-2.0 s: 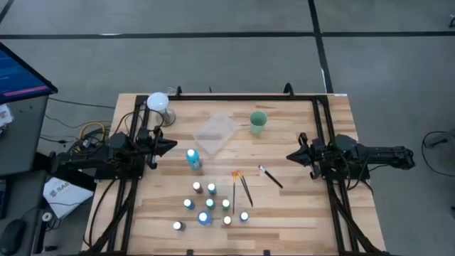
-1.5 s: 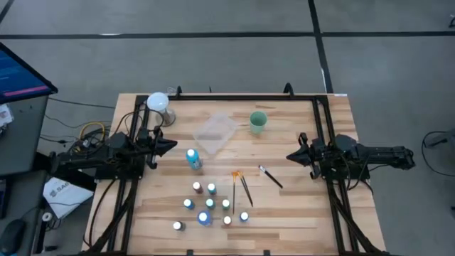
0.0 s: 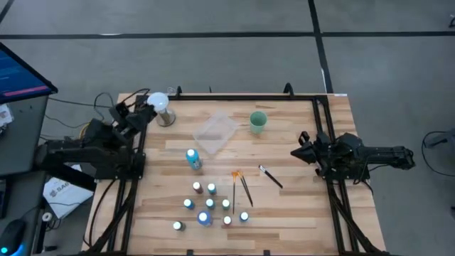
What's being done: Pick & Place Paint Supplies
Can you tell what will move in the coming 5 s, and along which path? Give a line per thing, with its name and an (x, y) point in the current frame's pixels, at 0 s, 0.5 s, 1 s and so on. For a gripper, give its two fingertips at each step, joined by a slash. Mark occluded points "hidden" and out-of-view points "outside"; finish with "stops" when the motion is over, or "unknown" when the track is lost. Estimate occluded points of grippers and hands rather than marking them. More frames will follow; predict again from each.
large light blue paint bottle: (193, 159) (193, 159) (193, 159) (193, 159) (193, 159) (194, 159) (195, 159) (196, 157) (196, 157) (199, 151) (204, 136)
robot's left gripper: (156, 107)/(154, 108) (194, 125)/(190, 130) (195, 137)/(194, 147) (195, 148)/(194, 159) (190, 147)/(190, 156) (192, 150)/(193, 158) (195, 151)/(195, 153) (195, 153)/(195, 155) (195, 155)/(196, 155) (198, 151)/(198, 151) (201, 124)/(201, 124)
robot's right gripper: (292, 153)/(292, 153) (305, 135)/(305, 135) (297, 133)/(296, 130) (296, 135)/(294, 130) stops

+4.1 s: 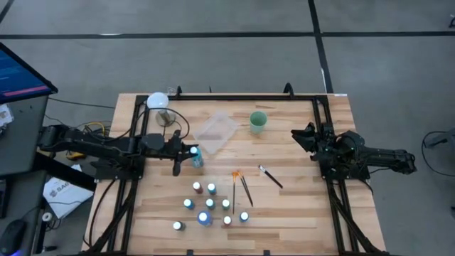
large light blue paint bottle: (196, 157) (200, 150) (206, 131) (214, 118) (218, 118) (220, 119) stops
robot's left gripper: (196, 155)/(196, 155) (199, 149)/(199, 149) (204, 118)/(204, 118) (218, 110)/(218, 110) (221, 111)/(221, 111) (222, 111)/(222, 111) (222, 111)/(222, 111) (216, 107)/(218, 116) (215, 114)/(220, 127) (217, 115)/(223, 127) (219, 119)/(223, 128)

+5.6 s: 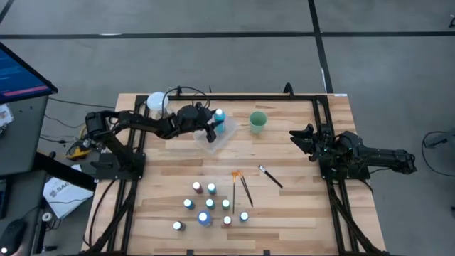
robot's left gripper: (218, 118)/(220, 122) (218, 119)/(219, 120) (218, 118)/(220, 120) (218, 115)/(221, 121) (217, 109)/(222, 120) (211, 101)/(218, 113) (184, 102)/(188, 115) (167, 112)/(169, 125) (175, 129)/(176, 138) (177, 136)/(177, 139) (158, 136)/(158, 136)
robot's right gripper: (291, 137)/(290, 132) (291, 137)/(290, 132) (291, 137)/(290, 132) (291, 137)/(290, 132) (291, 137)/(290, 132) (293, 136)/(292, 129) (275, 130)/(276, 121) (240, 153)/(238, 141) (222, 183)/(218, 170) (219, 209)/(213, 196) (206, 216)/(201, 203)

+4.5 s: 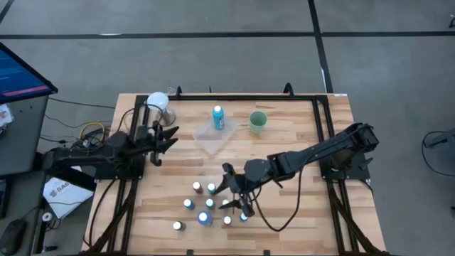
large dark blue paint bottle: (204, 218) (204, 218) (204, 218) (204, 218) (205, 220) (205, 222) (205, 222) (205, 193) (206, 156) (219, 132) (213, 129)
robot's left gripper: (177, 136)/(177, 139) (158, 136)/(158, 136) (158, 136)/(158, 136) (158, 136)/(158, 136) (158, 136)/(158, 136) (161, 137)/(161, 137) (168, 139)/(168, 139) (171, 140)/(171, 140) (174, 147)/(174, 147) stops
robot's right gripper: (219, 209)/(213, 196) (206, 216)/(201, 203) (203, 223)/(198, 210) (205, 224)/(200, 211) (204, 228)/(199, 216) (204, 229)/(199, 218) (202, 227)/(200, 221) (198, 215)/(195, 208) (207, 155)/(206, 148) (215, 126)/(216, 120) (208, 124)/(210, 118)

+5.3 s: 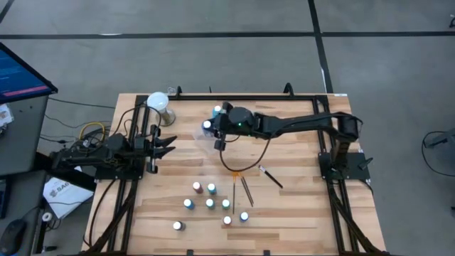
robot's right gripper: (204, 126)/(206, 121) (204, 121)/(206, 116) (204, 119)/(206, 114) (202, 121)/(204, 117) (204, 123)/(206, 118) (204, 123)/(206, 118) (205, 121)/(207, 117) (204, 121)/(209, 112) (207, 124)/(210, 112) (241, 179)/(238, 166) (250, 218)/(248, 204)

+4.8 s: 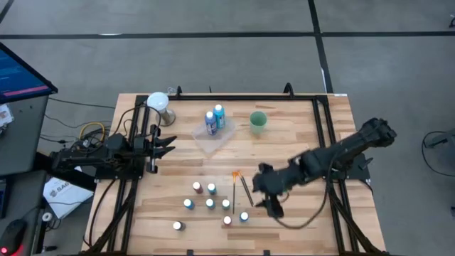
robot's right gripper: (255, 208)/(253, 194) (243, 222)/(241, 208) (241, 219)/(240, 207) (241, 217)/(240, 208) (242, 220)/(241, 213) (242, 219)/(241, 213) (240, 223)/(239, 212) (248, 223)/(246, 211) (247, 219)/(246, 207) stops

